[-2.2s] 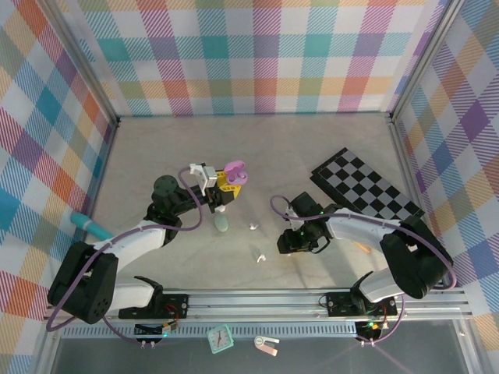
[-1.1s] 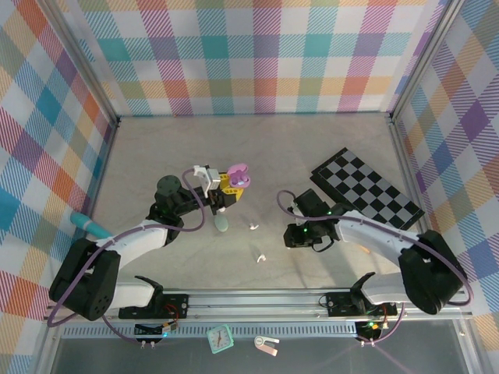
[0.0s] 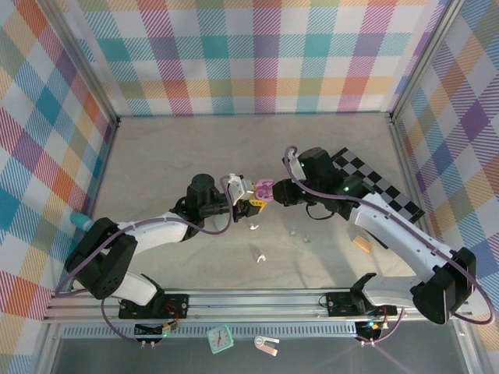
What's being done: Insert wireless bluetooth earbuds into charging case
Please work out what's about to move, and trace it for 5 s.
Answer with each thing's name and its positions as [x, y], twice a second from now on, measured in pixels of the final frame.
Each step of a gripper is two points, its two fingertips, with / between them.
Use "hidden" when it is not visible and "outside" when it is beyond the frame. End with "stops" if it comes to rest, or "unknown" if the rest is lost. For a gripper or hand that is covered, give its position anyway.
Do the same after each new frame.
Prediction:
purple charging case: [264, 190] [269, 192] [268, 191] [268, 190] [269, 189] [268, 187] [267, 183] [267, 180] [267, 178] stops
robot's left gripper: [265, 192]/[268, 201] [269, 193]/[272, 202] [269, 191]/[272, 200] [269, 191]/[273, 200] [269, 190]/[272, 199] [268, 189]/[271, 198] [268, 184]/[272, 192] [268, 178]/[272, 186] [267, 175]/[272, 184] [259, 179]/[270, 197] [236, 181]/[255, 204]
robot's right gripper: [273, 187]/[277, 186] [265, 186]/[269, 185] [262, 186]/[268, 185] [264, 187]/[273, 185] [266, 175]/[286, 174] [265, 170]/[286, 172] [272, 175]/[290, 178] [270, 169]/[275, 178] [270, 169]/[271, 173] [272, 169]/[274, 172] [269, 165]/[272, 168]

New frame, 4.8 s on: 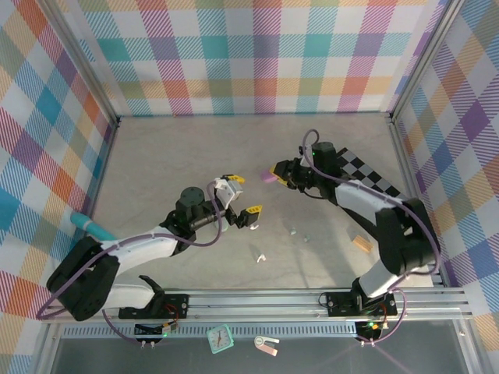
mint green charging case: [221, 222] [221, 222] [221, 222] [221, 222] [222, 222] [222, 223] [225, 221] [237, 213] [249, 205] [259, 198] [262, 201]
robot's left gripper: [245, 180]/[261, 205] [225, 188]/[246, 207] [213, 191]/[238, 203] [197, 200]/[226, 196] [208, 215]/[232, 210] [218, 221]/[234, 218] [222, 223]/[233, 220] [228, 212]/[239, 212] [245, 196]/[253, 201] [258, 198]/[264, 206] [261, 199]/[266, 208]
robot's right gripper: [272, 167]/[275, 171] [264, 164]/[268, 167] [261, 158]/[273, 166] [273, 156]/[290, 160] [276, 167]/[294, 171] [277, 169]/[295, 173] [277, 169]/[295, 173] [285, 165]/[302, 171] [292, 173]/[307, 178] [283, 181]/[294, 189] [268, 193]/[277, 198]

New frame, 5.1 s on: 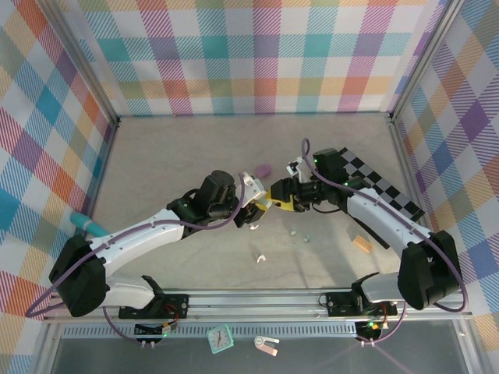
mint green charging case: [263, 202] [262, 202] [262, 197] [264, 183] [261, 174] [262, 178] [259, 202] [257, 225] [247, 247] [240, 256] [240, 256]
white earbud: [253, 227] [253, 227] [253, 227] [253, 227] [253, 227] [253, 226] [250, 222] [247, 218] [243, 217] stops
robot's left gripper: [261, 199]/[266, 208] [261, 200]/[266, 209] [258, 186]/[272, 209] [249, 175]/[269, 196] [254, 172]/[268, 189] [260, 173]/[270, 187] [257, 170]/[269, 186] [261, 170]/[269, 183] [257, 166]/[268, 181] [224, 162]/[245, 176] [192, 171]/[217, 174]
robot's right gripper: [266, 194]/[275, 199] [265, 197]/[269, 200] [268, 192]/[270, 194] [269, 177]/[270, 180] [270, 171]/[270, 174] [271, 171]/[271, 173] [272, 172]/[271, 174] [272, 174]/[272, 177] [274, 180]/[277, 186] [266, 215]/[279, 218] [249, 261]/[260, 239]

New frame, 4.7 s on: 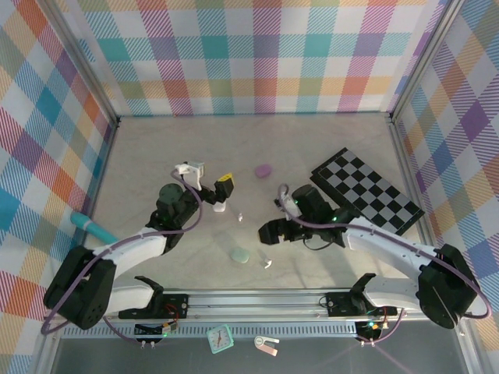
mint green charging case: [240, 256] [240, 256] [240, 255] [241, 252] [262, 203] [260, 204] [257, 207] stops
robot's left gripper: [205, 164]/[230, 173] [190, 174]/[214, 176] [189, 177]/[214, 178] [191, 176]/[216, 180] [214, 172]/[233, 191] [246, 191]/[251, 217] [255, 203]/[256, 224] [256, 205]/[256, 221] stops
robot's right gripper: [258, 235]/[274, 229] [244, 266]/[250, 241] [238, 263]/[241, 243] [241, 254]/[243, 244] [263, 208]/[267, 197] [262, 209]/[263, 197] [259, 212]/[259, 201] [258, 214]/[258, 202] [258, 215]/[258, 203] [260, 213]/[262, 195] [263, 202]/[267, 184]

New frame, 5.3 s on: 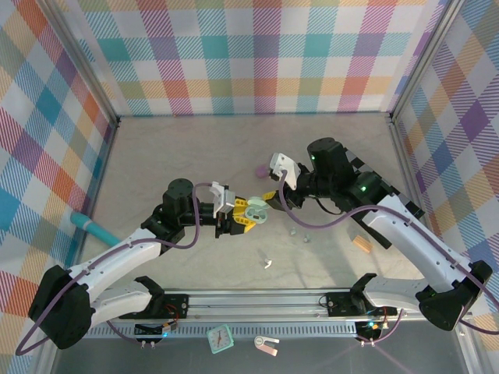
mint green charging case: [257, 210] [255, 206] [254, 198] stops
robot's left gripper: [256, 211]/[256, 221] [255, 207]/[256, 217] [253, 197]/[254, 207] stops
robot's right gripper: [263, 191]/[270, 173] [273, 194]/[282, 173] [293, 195]/[310, 188] [308, 212]/[321, 217] [303, 221]/[314, 227] [303, 227]/[314, 232] [301, 228]/[310, 234] [301, 229]/[309, 234] [304, 231]/[309, 234] [302, 232]/[305, 234] [301, 232]/[305, 234]

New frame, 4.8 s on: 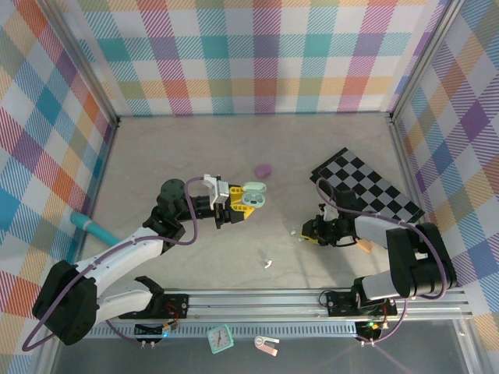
robot's right gripper: [301, 232]/[305, 234] [299, 231]/[304, 234] [297, 231]/[302, 233] [296, 232]/[300, 234] [295, 232]/[300, 234] [295, 232]/[298, 234] [306, 219]/[310, 220] [313, 218]/[317, 219] [294, 203]/[298, 203] [273, 198]/[276, 197] [264, 194]/[267, 193]

